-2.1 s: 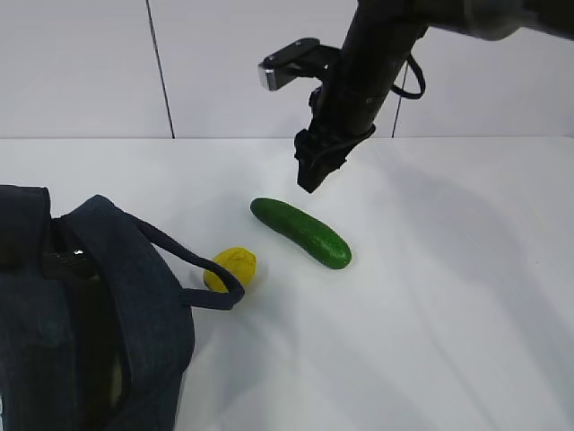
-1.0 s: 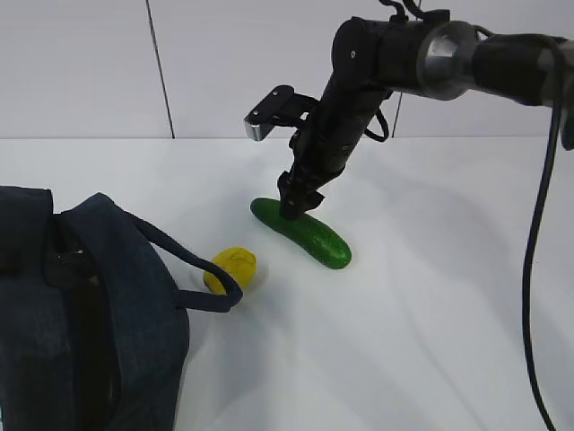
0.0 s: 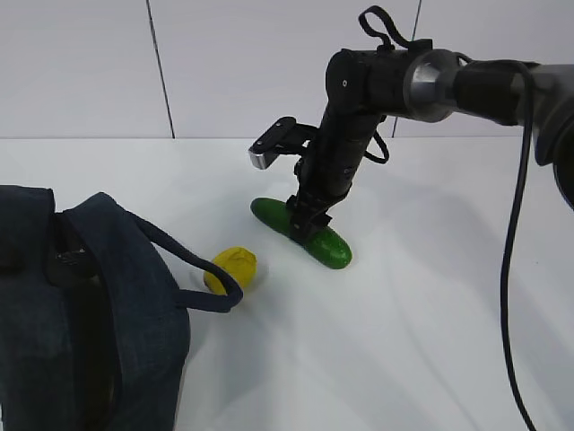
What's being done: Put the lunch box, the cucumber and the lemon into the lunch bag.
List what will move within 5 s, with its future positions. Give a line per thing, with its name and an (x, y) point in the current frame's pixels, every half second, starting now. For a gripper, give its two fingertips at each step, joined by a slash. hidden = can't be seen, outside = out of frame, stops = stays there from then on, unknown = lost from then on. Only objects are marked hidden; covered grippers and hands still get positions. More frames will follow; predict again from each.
green cucumber: (301, 233) (299, 212) (297, 191) (295, 170) (260, 116) (196, 135) (158, 186) (171, 234) (163, 253) (152, 268) (142, 242)
navy lunch bag: (80, 321) (80, 321) (80, 321) (80, 321) (84, 319) (94, 314) (101, 310) (106, 308) (110, 306) (113, 303) (117, 301)
pale green lunch box: (90, 350) (90, 350) (90, 350) (90, 350) (92, 348) (98, 341) (105, 334) (110, 332) (114, 330) (120, 329) (126, 326)
robot's left gripper: (37, 248)/(37, 248) (37, 248)/(37, 248) (37, 248)/(37, 248) (37, 247)/(37, 247) (42, 242)/(42, 242) (54, 237)/(54, 237) (61, 234)/(61, 234) (64, 224)/(64, 224) (66, 221)/(66, 221) (71, 218)/(71, 218) (73, 214)/(73, 214)
robot's right gripper: (294, 240)/(308, 216) (297, 238)/(307, 222) (301, 236)/(312, 222) (285, 177)/(305, 170) (254, 84)/(280, 86) (191, 110)/(220, 122) (135, 170)/(171, 176) (152, 224)/(188, 230) (147, 237)/(183, 243) (135, 259)/(168, 265) (123, 227)/(155, 234)

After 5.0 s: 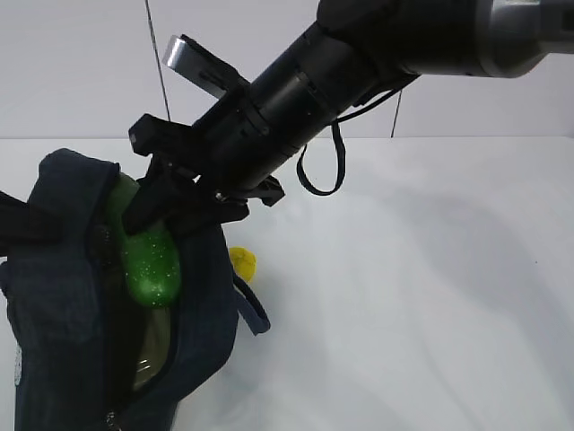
green cucumber: (143, 240) (131, 265) (134, 280) (123, 277) (113, 275) (109, 274) hidden hidden hidden hidden hidden
navy lunch bag: (117, 301) (117, 301) (117, 301) (105, 304) (94, 308) (88, 310) (82, 314) (74, 318) stops
pale green lunch box: (126, 326) (126, 326) (125, 328) (111, 333) (97, 338) (90, 340) (90, 341) hidden (72, 339) stops
robot's left gripper: (73, 214)/(73, 214) (74, 214)/(74, 214) (74, 216)/(74, 216) (65, 228)/(65, 228) (48, 222)/(48, 222) (40, 231)/(40, 231) (37, 245)/(37, 245) (26, 252)/(26, 252) stops
robot's right gripper: (123, 229)/(155, 235) (100, 257)/(133, 256) (95, 260)/(138, 255) (114, 225)/(151, 210) (210, 194)/(239, 175) (227, 205)/(259, 194) (231, 246)/(258, 229) (235, 281)/(226, 234) (242, 277)/(229, 231) (240, 285)/(225, 241) (227, 284)/(214, 240)

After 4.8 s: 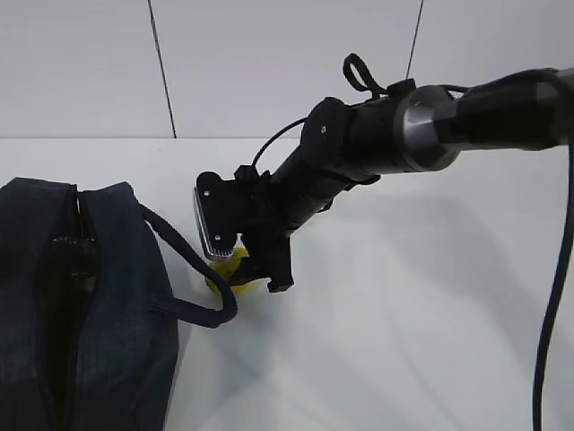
yellow lemon: (231, 272) (232, 273) (233, 273) (236, 268) (245, 239) (250, 209) (180, 170) (133, 164) (130, 207) (127, 253) (121, 301)
navy lunch bag: (74, 318) (74, 318) (74, 318) (75, 318) (76, 317) (78, 315) (81, 314) (94, 308) (100, 306) stops
pale green lunch box: (72, 339) (72, 339) (72, 339) (72, 339) (74, 339) (77, 338) (83, 336) (100, 331) (109, 330) (114, 330) (114, 330)
robot's left gripper: (24, 249)/(24, 249) (24, 248)/(24, 248) (24, 248)/(24, 248) (24, 248)/(24, 248) (24, 248)/(24, 248) (30, 244)/(30, 244) (33, 242)/(33, 242) (42, 224)/(42, 224) (48, 216)/(48, 216) stops
robot's right gripper: (230, 282)/(216, 238) (227, 291)/(214, 247) (228, 299)/(215, 255) (227, 297)/(217, 263) (227, 293)/(220, 263) (238, 225)/(239, 196) (163, 177)/(177, 153) (105, 160)/(125, 144) (102, 222)/(120, 201) (87, 243)/(106, 220) (92, 262)/(112, 231)

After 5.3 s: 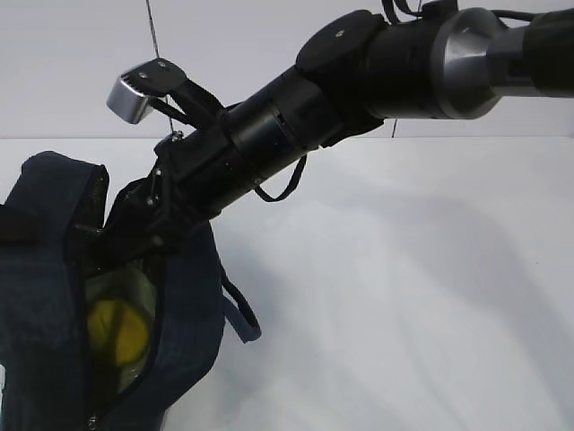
yellow lemon: (117, 332) (112, 334) (108, 336) (103, 338) (103, 338) (102, 339) (103, 339) (107, 331) (131, 301) (183, 264) (224, 237)
navy lunch bag: (104, 305) (103, 306) (101, 306) (100, 306) (99, 306) (98, 306) (100, 307) (101, 303) (119, 289) (169, 271) (213, 247)
pale green lunch box: (114, 330) (112, 331) (110, 332) (108, 334) (107, 334) (106, 334) (109, 335) (112, 326) (131, 299) (179, 270) (220, 249)
robot's left gripper: (49, 214)/(49, 214) (48, 212)/(48, 212) (48, 214)/(48, 214) (47, 217)/(47, 217) (47, 219)/(47, 219) (47, 221)/(47, 220) (47, 221)/(47, 220) (48, 223)/(48, 223) (58, 205)/(58, 205) (159, 216)/(160, 215) (191, 182)/(191, 182)
robot's right gripper: (89, 262)/(109, 229) (157, 201)/(187, 178) (207, 218)/(241, 214) (183, 262)/(218, 265) (164, 245)/(198, 253) (176, 257)/(207, 261) (166, 279)/(191, 280) (176, 280)/(177, 280) (184, 235)/(185, 235) (216, 212)/(217, 212) (251, 198)/(252, 198)

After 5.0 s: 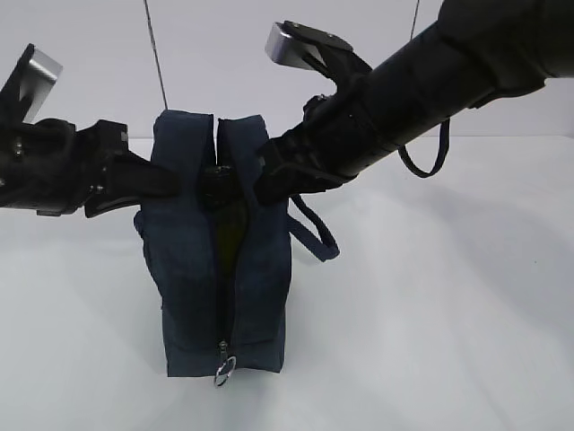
yellow lemon: (228, 235) (250, 230) (256, 228) (262, 226) (265, 218) (267, 214) (275, 238) stops
navy lunch bag: (217, 245) (237, 245) (245, 237) (253, 229) (259, 228) (264, 233) stops
pale green lunch box: (223, 247) (245, 247) (251, 239) (258, 231) (261, 227) hidden hidden hidden hidden hidden hidden
robot's left gripper: (192, 182)/(192, 182) (216, 182)/(216, 182) (233, 175)/(233, 175) (237, 175)/(237, 175) (238, 180)/(238, 180) (238, 181)/(253, 176) (230, 135)/(249, 130) (215, 142)/(233, 141) (167, 156)/(182, 160) (158, 178)/(173, 185) (208, 226)/(221, 234)
robot's right gripper: (253, 198)/(254, 198) (279, 201)/(280, 201) (278, 188)/(279, 188) (284, 179)/(285, 179) (286, 182)/(290, 180) (272, 190)/(302, 174) (273, 165)/(304, 149) (288, 223)/(313, 196) (283, 256)/(306, 229) (308, 310)/(332, 273) (330, 385)/(352, 341)

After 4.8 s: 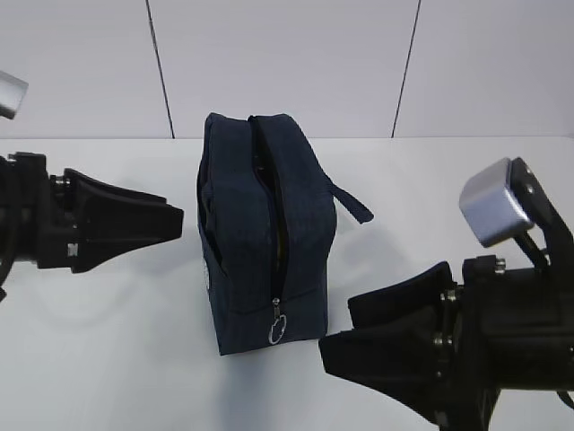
yellow lemon: (275, 238) (275, 238) (275, 238) (275, 238) (276, 238) (279, 238) (282, 238) (286, 239) (291, 239) (297, 240) (303, 241)
navy lunch bag: (266, 234) (266, 234) (266, 234) (267, 234) (268, 234) (269, 234) (272, 234) (274, 234) (277, 235) (280, 235) (283, 235)
robot's left gripper: (180, 203)/(193, 210) (229, 249)/(245, 259) (225, 231)/(244, 238) (223, 229)/(242, 236) (238, 233)/(238, 233) (240, 233)/(240, 233) (241, 233)/(241, 233) (251, 234)/(251, 234) (254, 234)/(254, 234) (261, 212)/(261, 212) (273, 227)/(273, 227)
robot's right gripper: (322, 364)/(345, 322) (334, 390)/(355, 341) (332, 406)/(352, 357) (332, 408)/(351, 358) (330, 419)/(349, 369) (279, 429)/(292, 387) (261, 393)/(275, 355) (286, 383)/(300, 345) (279, 355)/(295, 321) (277, 353)/(295, 323) (279, 372)/(297, 343)

